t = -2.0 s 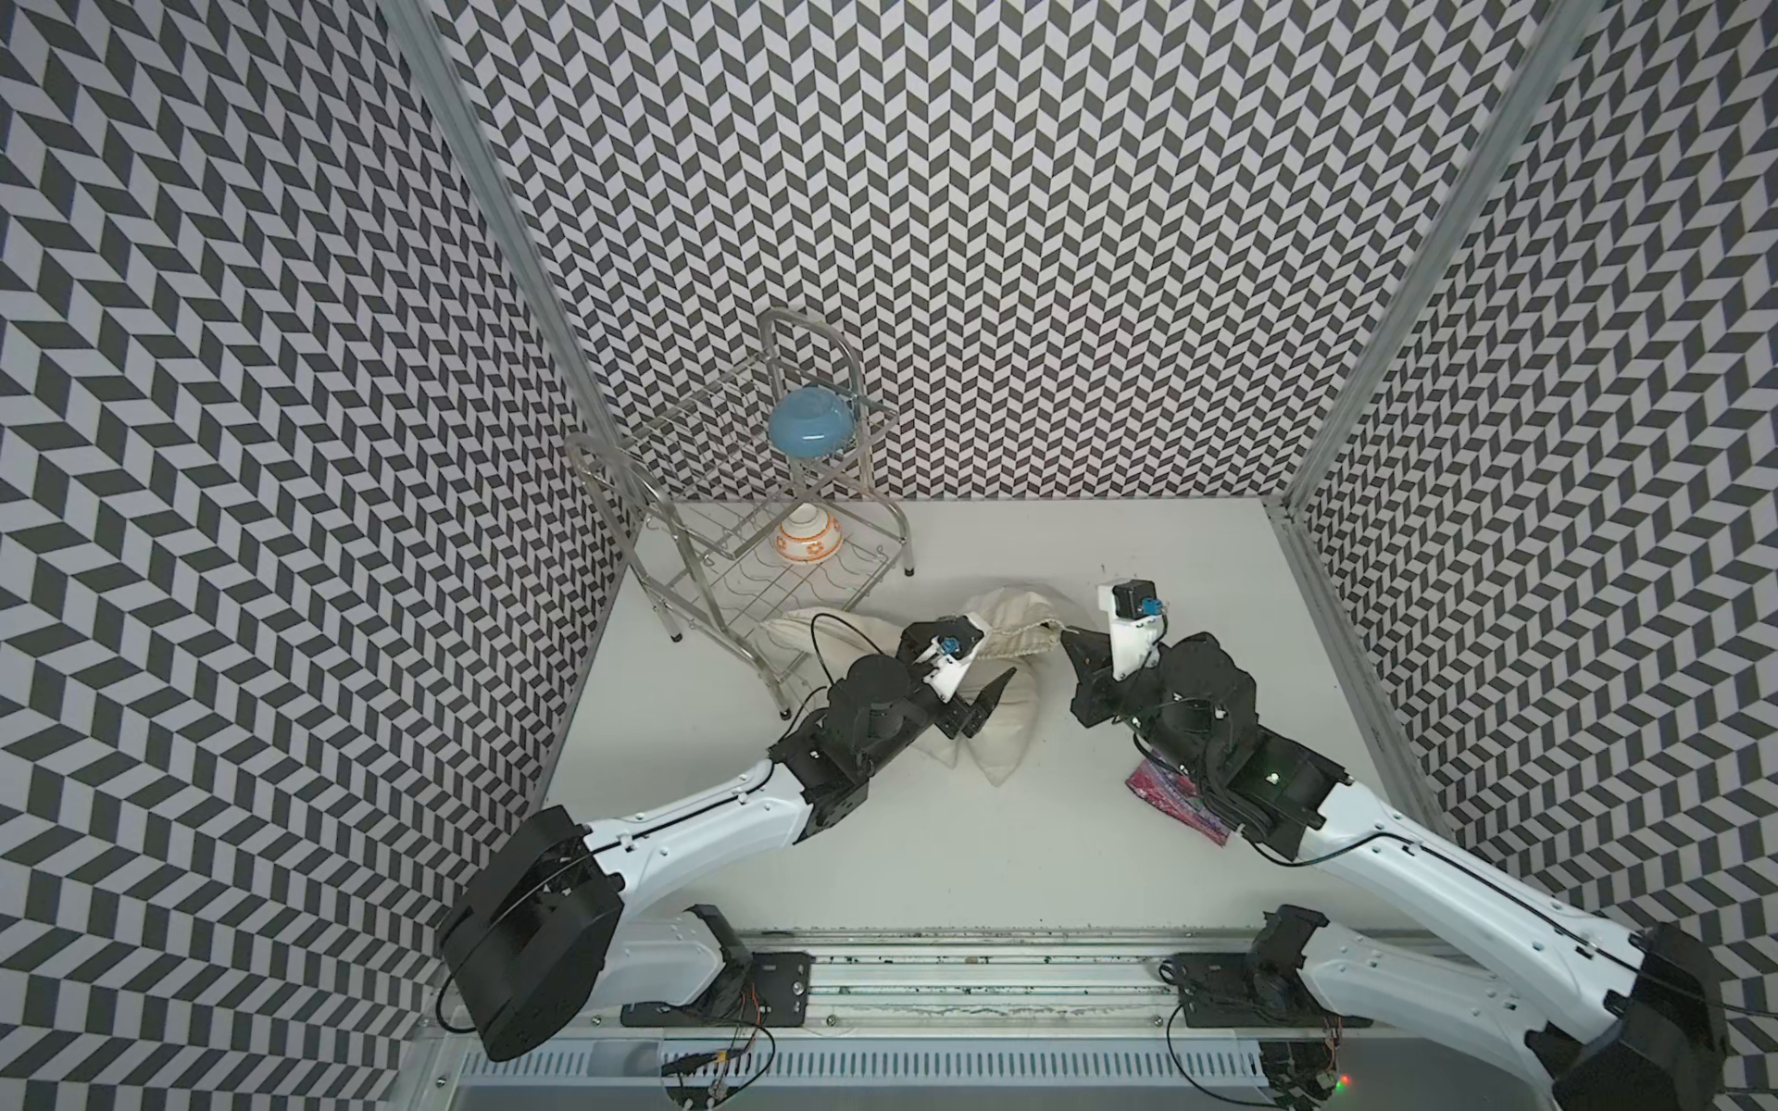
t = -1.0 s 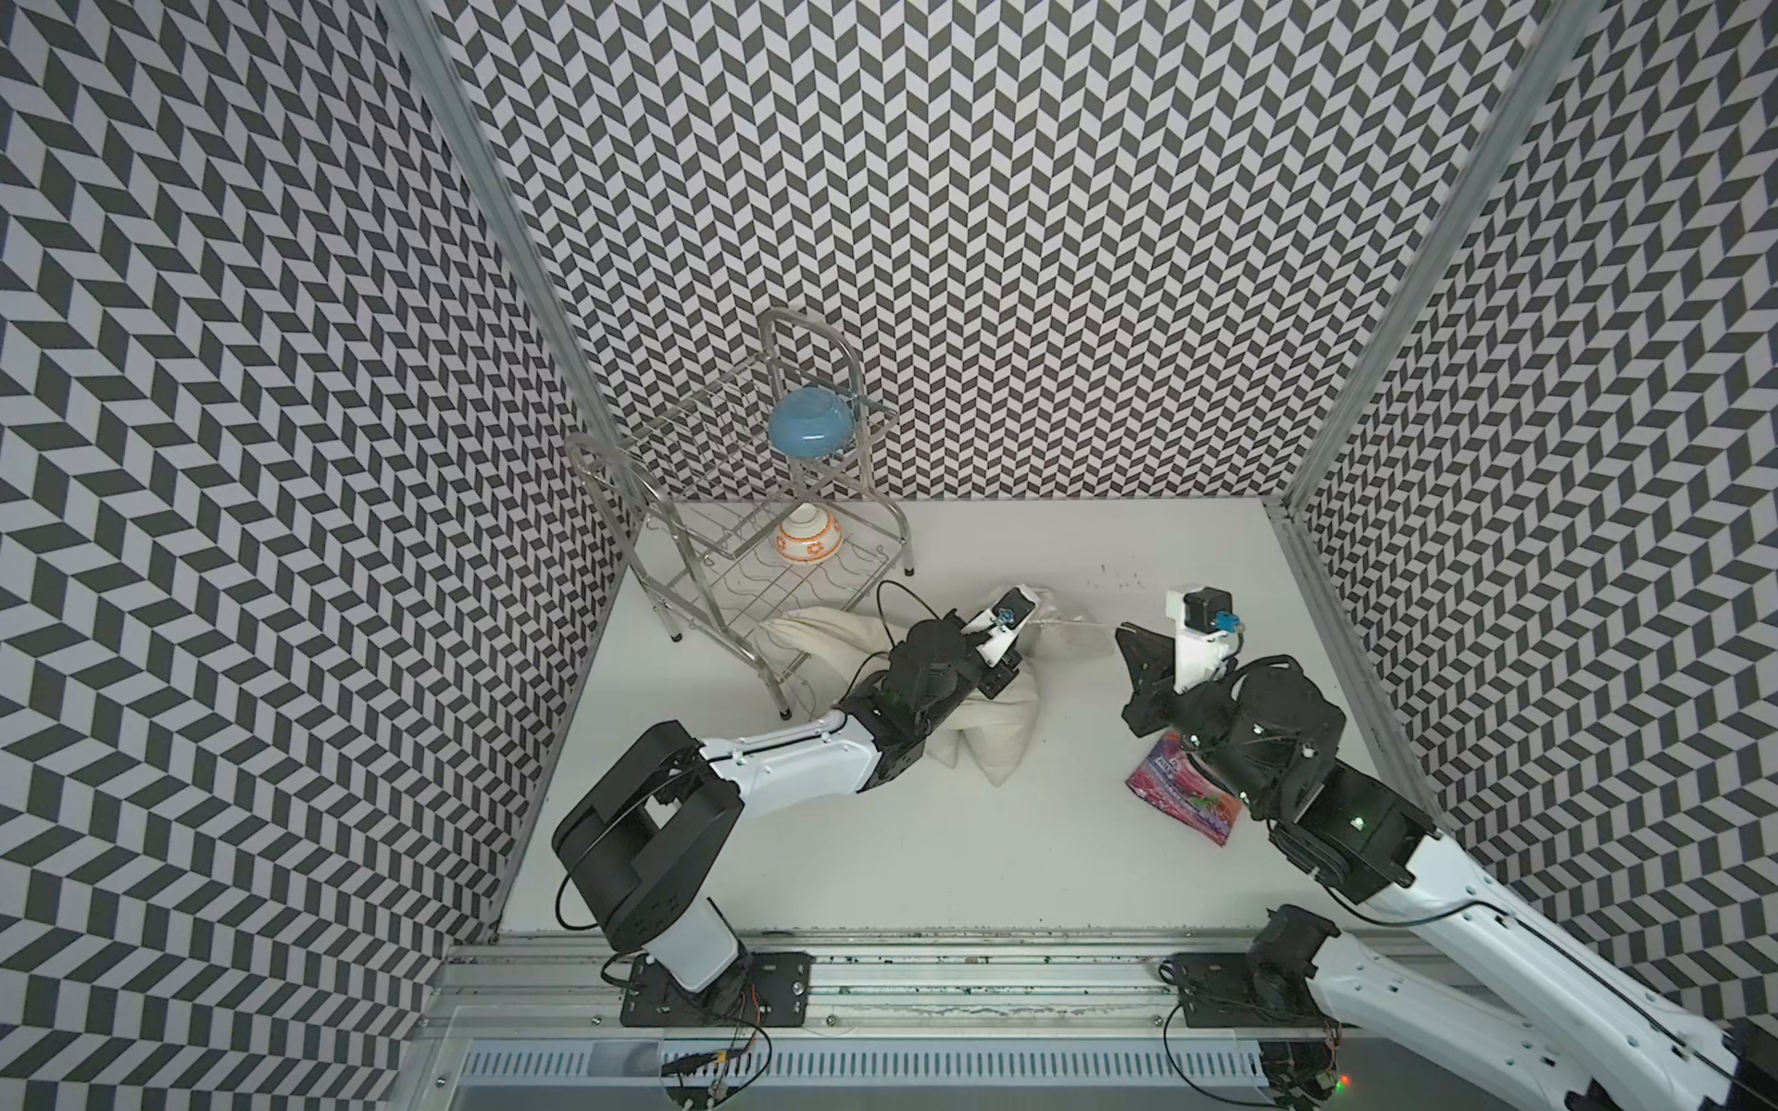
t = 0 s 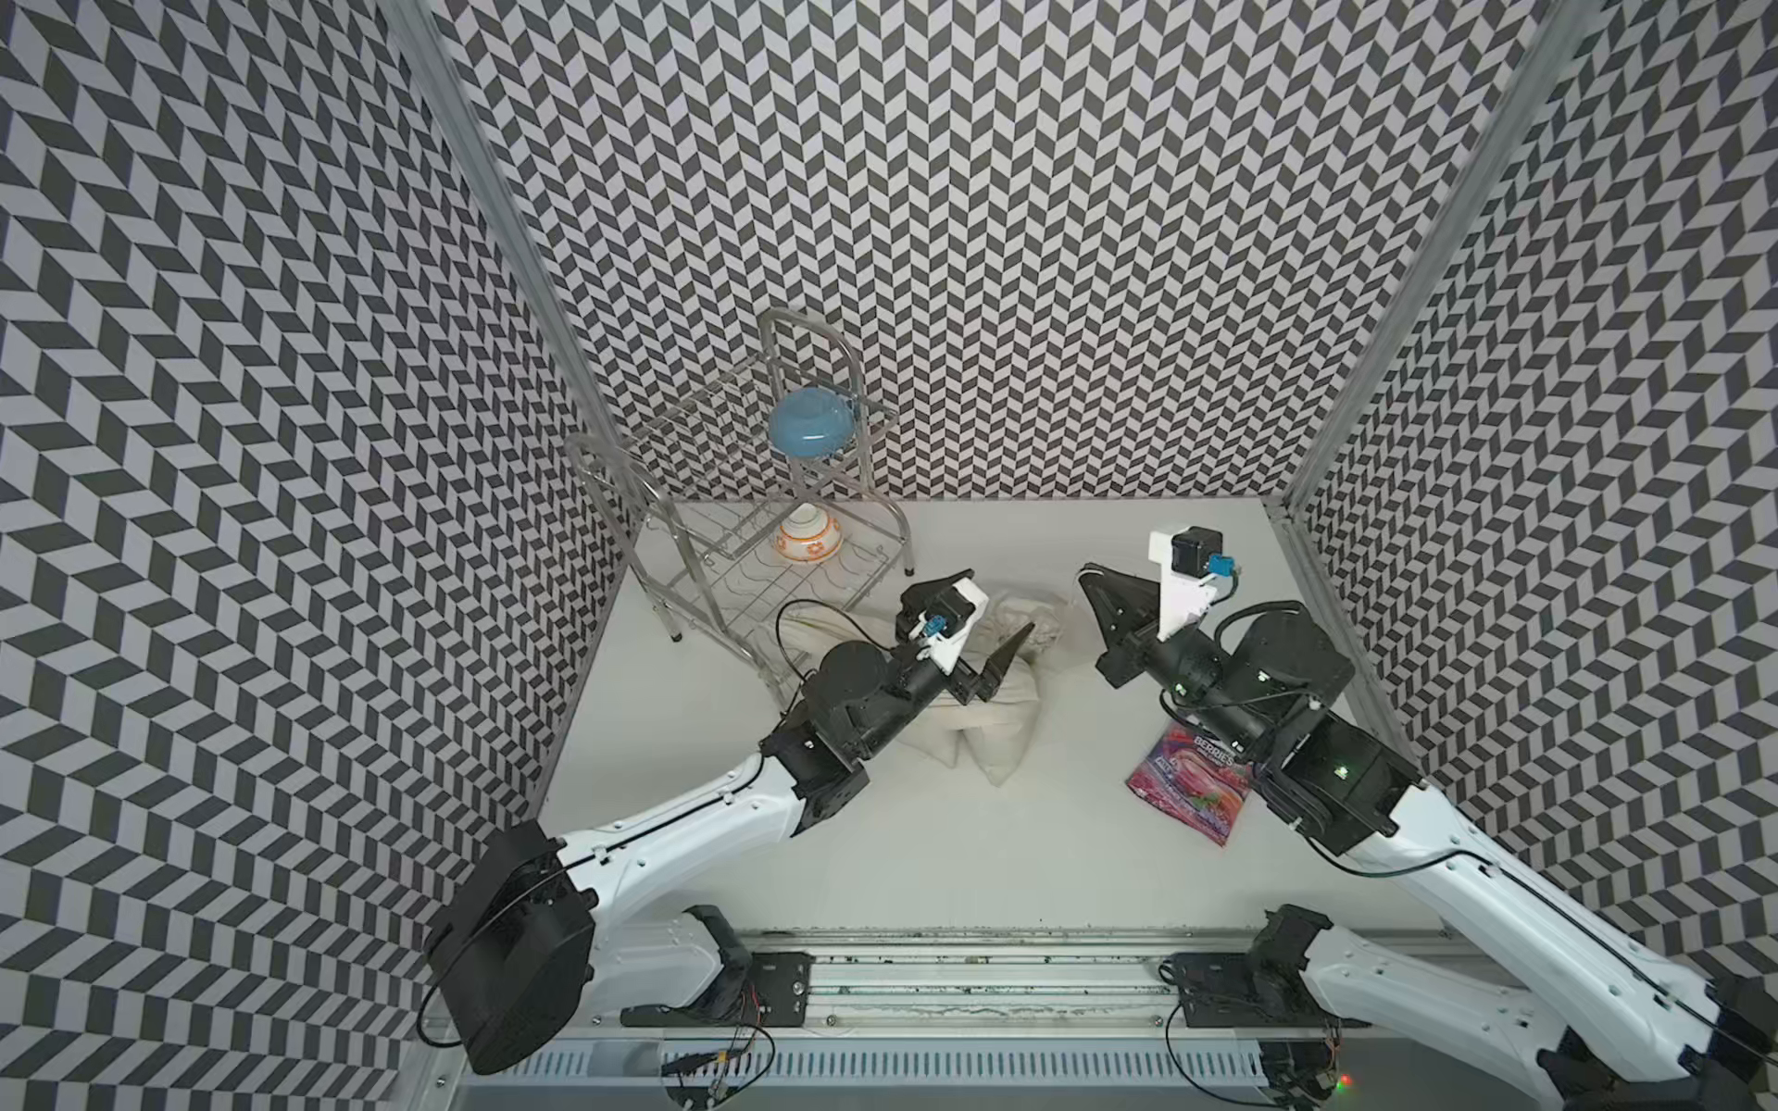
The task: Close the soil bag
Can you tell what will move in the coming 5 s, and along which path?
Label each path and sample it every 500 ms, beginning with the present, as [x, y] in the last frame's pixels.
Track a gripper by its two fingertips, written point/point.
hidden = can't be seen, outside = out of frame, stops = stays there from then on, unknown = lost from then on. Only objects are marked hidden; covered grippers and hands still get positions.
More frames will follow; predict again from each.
small cream drawstring bag: [1017, 630] [1031, 633] [1053, 636] [1053, 617] [1054, 643] [1055, 670] [1044, 664] [1024, 638] [1004, 611] [995, 600] [992, 597]
robot's left gripper: [975, 576]/[1030, 627] [1065, 580]/[1087, 609] [1068, 562]/[1069, 563] [1060, 531]/[1062, 532] [1063, 537]/[1064, 538] [991, 520]/[992, 520] [956, 487]/[958, 488] [893, 474]/[894, 474] [940, 497]/[941, 497] [984, 500]/[985, 500] [995, 496]/[997, 496]
robot's right gripper: [1081, 573]/[1083, 572] [1076, 568]/[1077, 567] [1100, 571]/[1115, 565] [1048, 626]/[1088, 602] [1035, 562]/[1046, 556] [1010, 560]/[1018, 557] [1006, 535]/[1020, 530] [1034, 580]/[1049, 577] [1037, 612]/[1079, 598] [999, 580]/[1057, 552] [970, 549]/[1022, 526]

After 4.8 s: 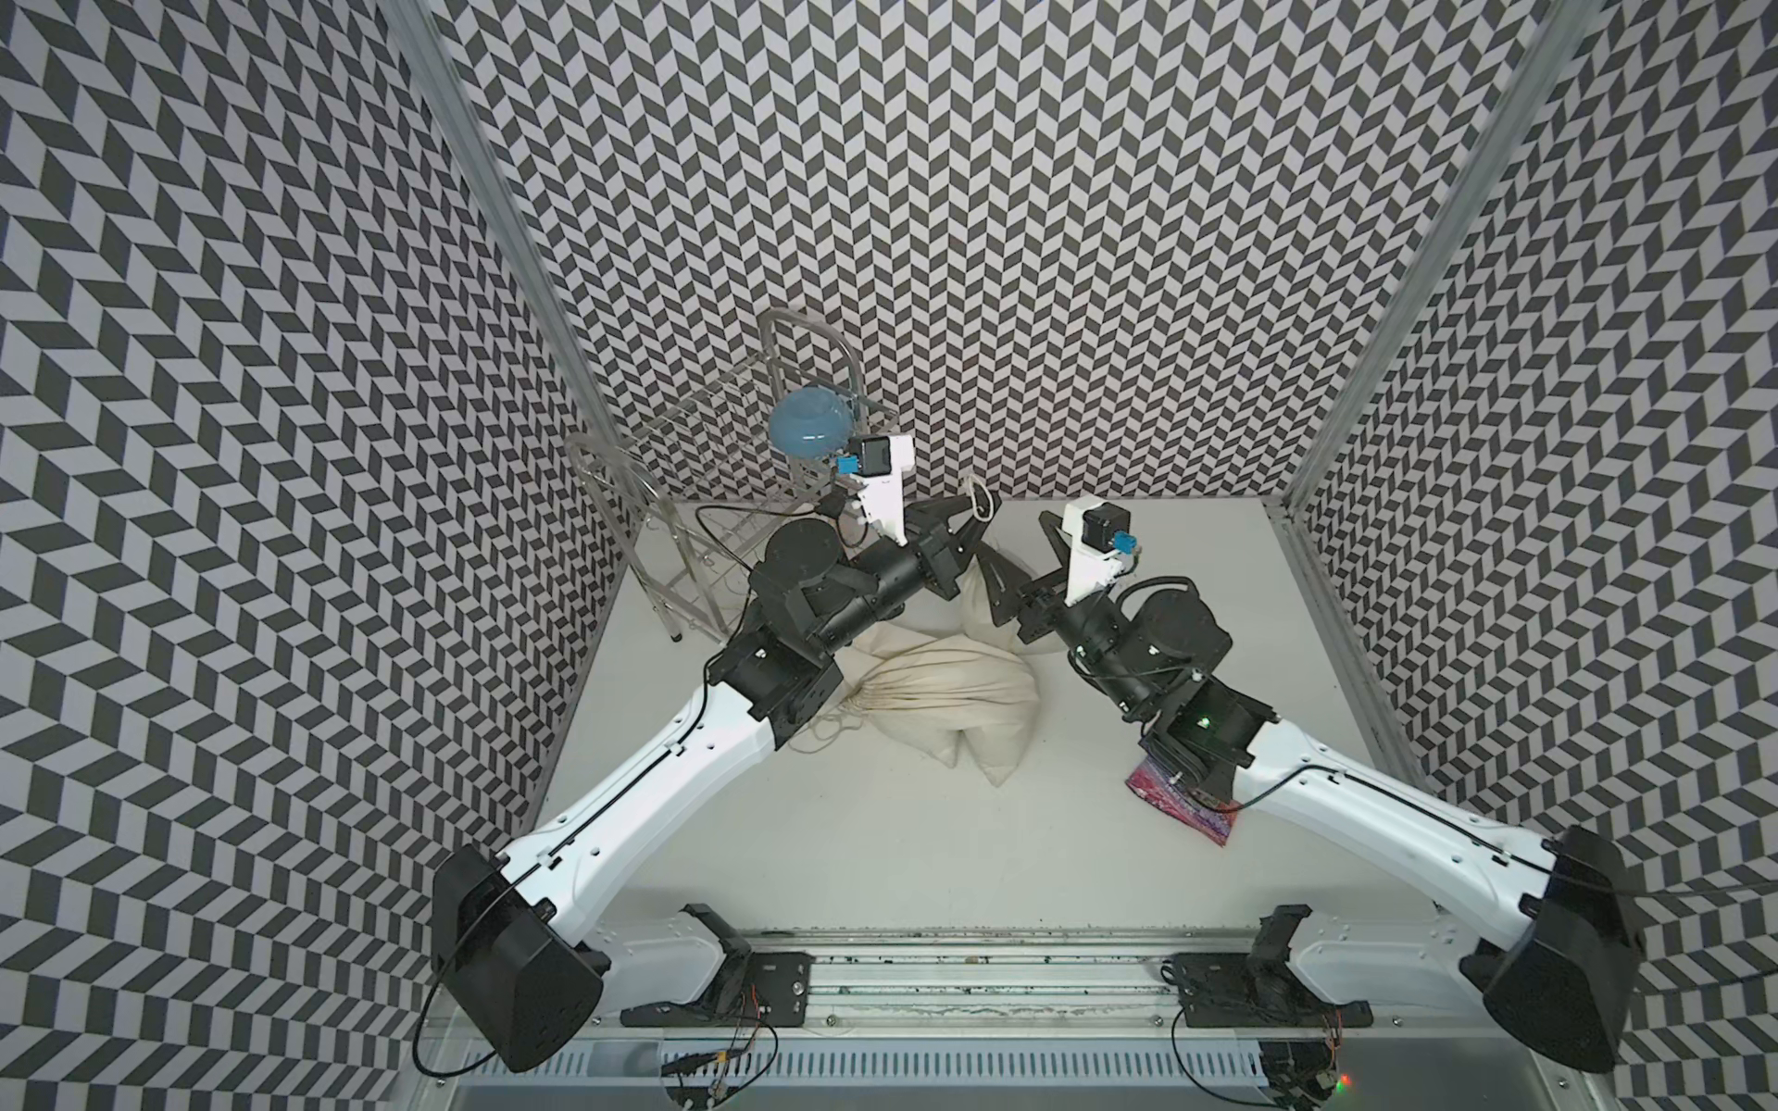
small cream drawstring bag: [992, 597] [992, 597] [1014, 569] [1036, 542] [938, 594] [877, 631] [890, 631] [908, 616] [930, 587] [955, 570] [996, 602]
robot's left gripper: [996, 497]/[997, 498] [995, 498]/[996, 499] [942, 499]/[943, 499] [905, 498]/[906, 498] [862, 453]/[863, 453] [918, 504]/[919, 504] [965, 490]/[967, 491] [974, 499]/[975, 499] [959, 501]/[960, 501] [957, 439]/[959, 439] [901, 599]/[903, 599]
robot's right gripper: [978, 546]/[1038, 519] [1005, 534]/[1023, 530] [1010, 523]/[1025, 518] [1064, 544]/[1075, 541] [1113, 560]/[1123, 558] [1003, 592]/[1034, 566] [948, 607]/[974, 563] [922, 550]/[930, 538] [922, 520]/[924, 517] [981, 438]/[986, 435] [978, 583]/[981, 580]

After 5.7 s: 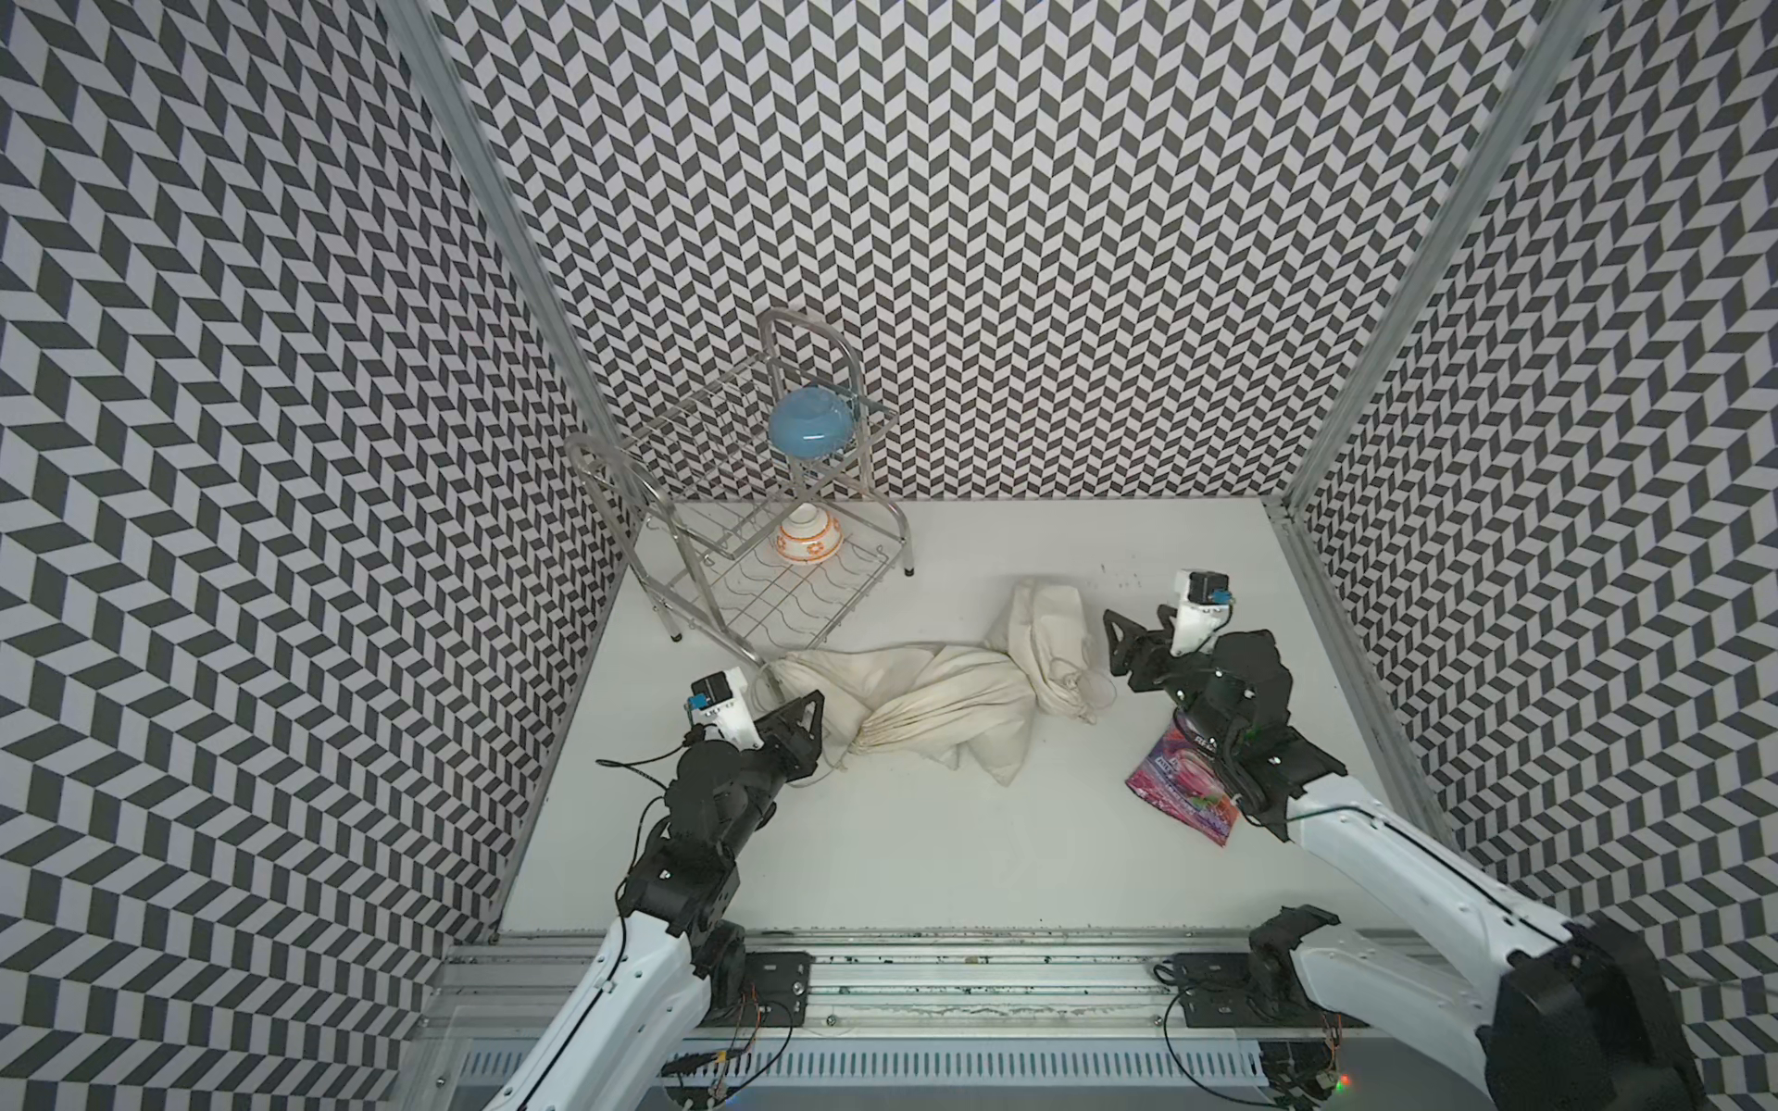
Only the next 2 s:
robot's left gripper: [802, 703]/[818, 696] [709, 702]/[774, 674] [648, 696]/[719, 662] [700, 668]/[769, 662] [716, 639]/[784, 639]
robot's right gripper: [1107, 614]/[1156, 611] [1199, 634]/[1273, 657] [1183, 649]/[1255, 657] [1171, 628]/[1242, 631] [1169, 631]/[1238, 633]

